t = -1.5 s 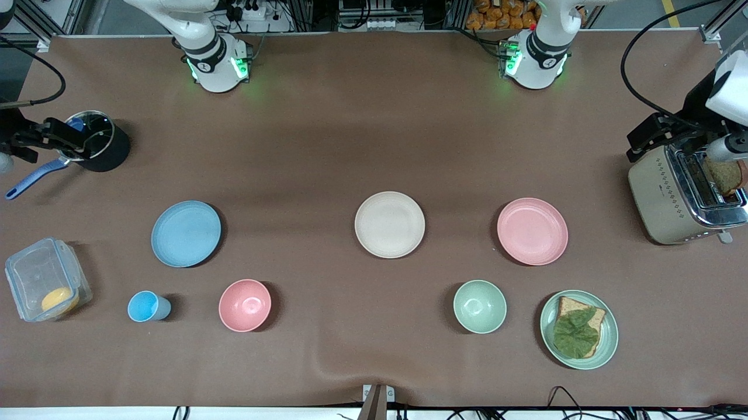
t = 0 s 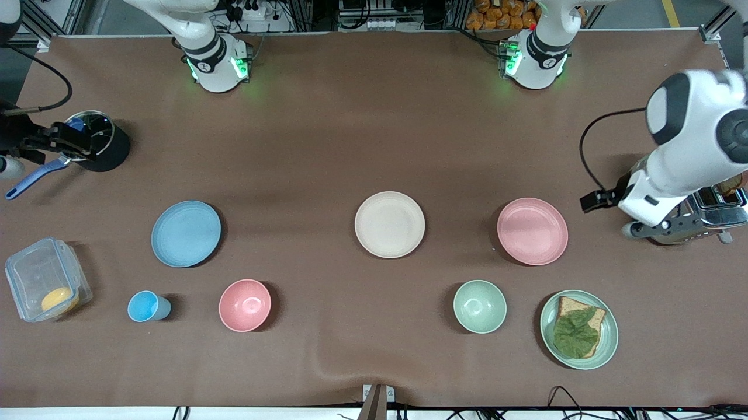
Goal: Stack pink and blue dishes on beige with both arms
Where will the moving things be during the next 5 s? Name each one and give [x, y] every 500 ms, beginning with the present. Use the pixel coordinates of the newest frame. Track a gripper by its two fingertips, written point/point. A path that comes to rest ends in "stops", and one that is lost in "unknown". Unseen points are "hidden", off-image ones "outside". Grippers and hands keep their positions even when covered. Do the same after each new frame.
blue plate: [186, 233] [186, 233] [186, 233] [187, 233] [190, 233] [191, 234] [192, 235] [204, 233] [216, 233] [229, 232] [260, 233]
pink plate: [532, 231] [532, 231] [532, 231] [534, 232] [538, 233] [526, 235] [486, 230] [435, 222] [410, 221] [388, 220] [389, 222]
robot's left gripper: [586, 209]/[625, 203] [568, 224]/[601, 218] [563, 226]/[592, 220] [558, 231]/[583, 225] [560, 231]/[573, 228] [561, 233]/[564, 233] [522, 224]/[523, 223] [458, 212]/[460, 211] [433, 212]/[434, 212] [418, 210]/[420, 210] [419, 213]/[420, 212]
robot's right gripper: [47, 160]/[94, 157] [86, 196]/[127, 194] [114, 218]/[145, 220] [141, 228]/[169, 229] [156, 228]/[169, 229] [160, 230]/[162, 231] [152, 231]/[153, 231] [176, 229]/[177, 229] [186, 229]/[187, 229] [190, 229]/[192, 229] [215, 229]/[216, 229]

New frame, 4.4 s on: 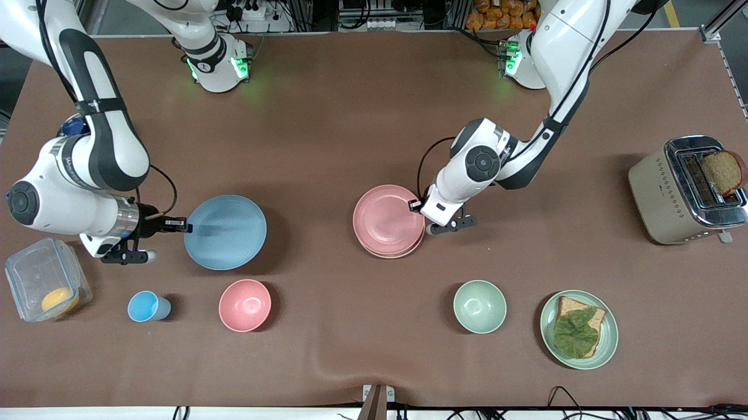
blue plate: [226, 232] [256, 233] [287, 233] [333, 228] [377, 222] [388, 220] stops
robot's left gripper: [419, 210]/[421, 210] [418, 212]/[420, 212] [413, 221]/[428, 217] [491, 238]/[526, 231] [602, 203]/[647, 196] [627, 180]/[676, 174] [627, 170]/[677, 164] [621, 170]/[670, 164] [615, 166]/[663, 162] [619, 167]/[668, 165] [609, 172]/[658, 172]
robot's right gripper: [189, 229]/[190, 229] [211, 229]/[212, 230] [249, 224]/[250, 224] [302, 214]/[303, 214] [348, 208]/[349, 208] [356, 208]/[357, 208] [345, 211]/[360, 216] [247, 221]/[275, 227] [177, 205]/[208, 207] [127, 196]/[157, 194] [86, 182]/[122, 178]

